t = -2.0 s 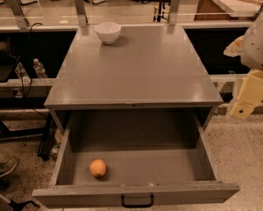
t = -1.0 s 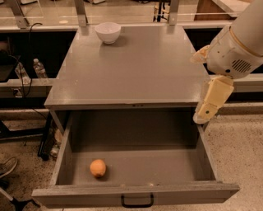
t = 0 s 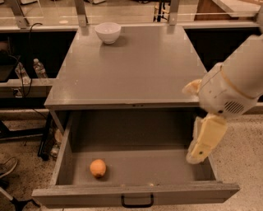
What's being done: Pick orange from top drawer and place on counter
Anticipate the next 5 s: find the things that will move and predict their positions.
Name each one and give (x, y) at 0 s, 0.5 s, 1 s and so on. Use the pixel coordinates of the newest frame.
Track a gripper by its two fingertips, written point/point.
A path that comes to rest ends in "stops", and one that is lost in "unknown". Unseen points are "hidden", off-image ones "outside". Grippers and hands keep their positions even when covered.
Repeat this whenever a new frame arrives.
robot gripper: (191, 160)/(184, 91) (184, 175)/(176, 104) (171, 181)/(165, 114) (154, 182)/(152, 122) (138, 177)/(142, 124) (127, 170)/(135, 121) (121, 169)/(131, 122) (119, 172)/(125, 123) (117, 175)/(119, 124) (111, 180)/(111, 130) (105, 183)/(104, 135)

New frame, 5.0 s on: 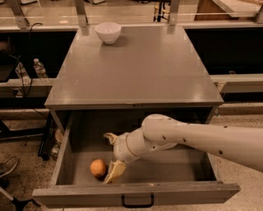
orange: (98, 168) (98, 168) (98, 169) (97, 169) (97, 171) (100, 166) (103, 163) (109, 155) (113, 151) (114, 129) (116, 108)
robot gripper: (105, 183)/(104, 135) (102, 184)/(101, 137) (100, 185)/(99, 139) (97, 184)/(95, 144) (90, 181)/(89, 155) (90, 175)/(89, 158) (92, 170)/(92, 155) (98, 164)/(98, 148) (101, 160)/(101, 143) (101, 140)/(101, 121) (102, 120)/(101, 100)

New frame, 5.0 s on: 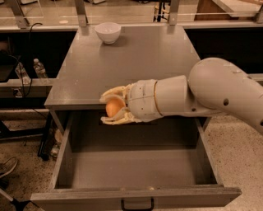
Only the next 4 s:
orange: (116, 108) (118, 85) (119, 70) (123, 70) (125, 71) (124, 71) (124, 71) (125, 71) (122, 72)
robot gripper: (102, 120)/(101, 100) (104, 94)/(104, 77) (107, 75)/(108, 62) (111, 74)/(113, 63) (112, 74)/(115, 64) (112, 74)/(115, 64) (111, 75)/(115, 63) (111, 85)/(121, 50) (113, 86)/(126, 40)

